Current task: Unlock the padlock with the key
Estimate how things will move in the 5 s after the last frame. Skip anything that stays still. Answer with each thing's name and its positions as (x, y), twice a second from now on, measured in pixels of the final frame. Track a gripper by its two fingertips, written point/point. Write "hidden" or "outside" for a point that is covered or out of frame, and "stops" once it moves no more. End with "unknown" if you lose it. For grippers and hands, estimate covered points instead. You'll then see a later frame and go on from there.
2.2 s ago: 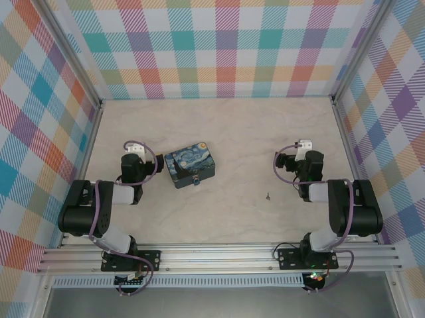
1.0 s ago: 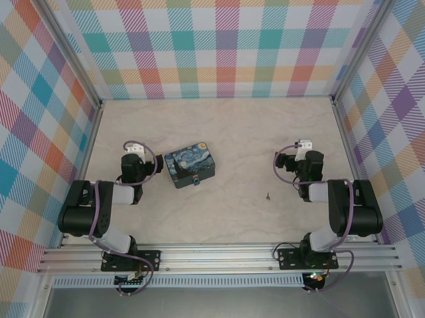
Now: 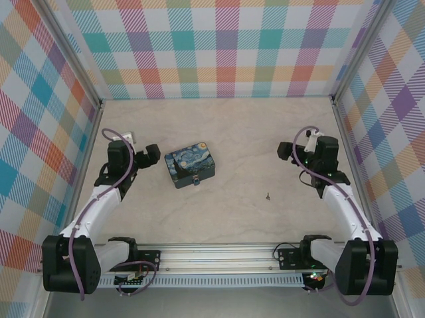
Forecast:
Starry Night tin box: (190, 165) (191, 165) (191, 164) (195, 164) (203, 163) (206, 162) stops
small blue padlock: (196, 182) (196, 181) (196, 181) (199, 181) (204, 181) (206, 180) stops
robot's left gripper: (132, 154)/(154, 148) (146, 165)/(166, 158) (161, 168)/(176, 163) (171, 161)/(181, 159) (184, 157)/(193, 157) (181, 154)/(195, 153) (162, 150)/(181, 149) (153, 154)/(174, 152) (153, 155)/(174, 153) (153, 155)/(175, 153) (165, 151)/(182, 147)
robot's right gripper: (281, 145)/(302, 150) (265, 178)/(283, 183) (263, 191)/(279, 194) (263, 194)/(278, 197) (264, 198)/(276, 200) (264, 196)/(277, 198) (264, 196)/(275, 197) (267, 198)/(272, 198) (268, 198)/(270, 198) (268, 197)/(268, 197) (262, 186)/(262, 186)

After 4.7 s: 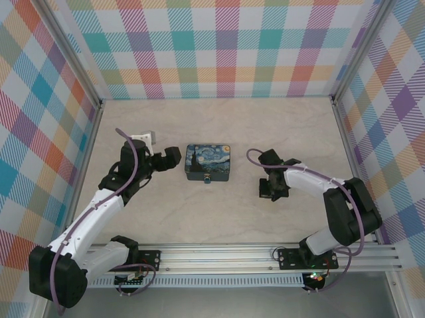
small metal key: hidden hidden hidden hidden (226, 168) (226, 165) (234, 162) (235, 161) (223, 158) (211, 158) (210, 158)
robot's left gripper: (156, 155)/(177, 151) (172, 151)/(186, 146) (201, 154)/(210, 152) (219, 158)/(225, 158) (223, 160)/(227, 160) (225, 160)/(225, 160) (210, 151)/(210, 151) (206, 149)/(206, 149) (210, 150)/(210, 150) stops
robot's right gripper: (268, 195)/(268, 195) (255, 180)/(255, 180) (233, 171)/(233, 171) (228, 168)/(228, 168) (227, 168)/(227, 168) (226, 167)/(227, 167) (236, 162)/(241, 160) (238, 161)/(242, 157) (226, 158)/(228, 155) (213, 159)/(214, 157) (212, 159)/(213, 158)

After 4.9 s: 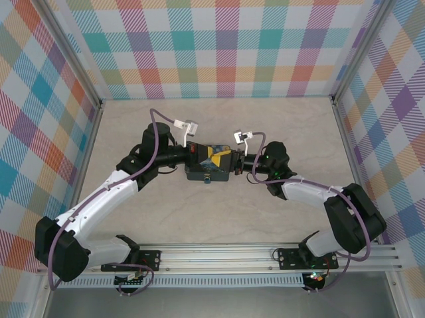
small metal key: (210, 158) (210, 158) (214, 160) (218, 165) (218, 160) stops
robot's left gripper: (211, 150)/(211, 150) (211, 150)/(211, 150) (200, 147)/(211, 150) (185, 180)/(199, 181) (192, 183)/(206, 182) (192, 174)/(206, 173) (194, 171)/(205, 171) (200, 174)/(209, 174) (201, 174)/(210, 174) (203, 174)/(210, 174) (206, 172)/(212, 172)
robot's right gripper: (212, 159)/(213, 157) (212, 158)/(212, 158) (216, 160)/(216, 160) (221, 165)/(221, 165) (221, 160)/(221, 160) stops

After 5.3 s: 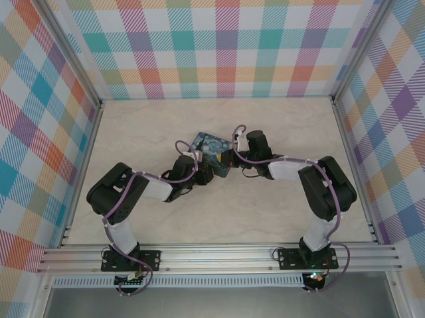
small metal key: (216, 158) (216, 158) (225, 167) hidden hidden hidden hidden hidden hidden (218, 173) (219, 172)
robot's left gripper: (207, 172)/(212, 172) (208, 172)/(212, 171) (209, 173)/(212, 172) (212, 175)/(215, 174) (215, 175)/(218, 173) (215, 176)/(218, 175) (215, 176)/(218, 174) (215, 176)/(218, 174) (214, 174)/(217, 173) (213, 173)/(216, 171) (214, 170)/(217, 169)
robot's right gripper: (219, 158)/(219, 158) (219, 158)/(219, 158) (228, 166)/(228, 166) (228, 189)/(228, 189) (226, 187)/(227, 187) (225, 184)/(226, 183) (224, 182)/(225, 182) (224, 182)/(224, 182) (223, 180)/(223, 180) (221, 177)/(221, 177) (221, 175)/(222, 175)

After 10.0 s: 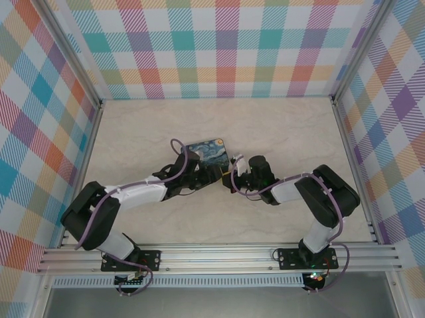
small metal key: (221, 176) (218, 184) (216, 186) (214, 186) (213, 185) (214, 185) (214, 184) (215, 184) (216, 184) stops
robot's left gripper: (210, 179)/(221, 174) (196, 186)/(206, 179) (198, 188)/(205, 180) (204, 188)/(209, 181) (209, 185)/(212, 180) (210, 184)/(212, 180) (211, 183)/(213, 179) (211, 181)/(212, 180) (212, 180)/(213, 179) stops
robot's right gripper: (220, 177)/(220, 177) (220, 186)/(220, 186) (217, 187)/(218, 187) (215, 188)/(215, 188) (215, 187)/(215, 187) (215, 187)/(215, 187) (215, 186)/(215, 186) (215, 185)/(216, 186) (215, 185)/(218, 186) (217, 185)/(223, 187) (227, 183)/(237, 177)

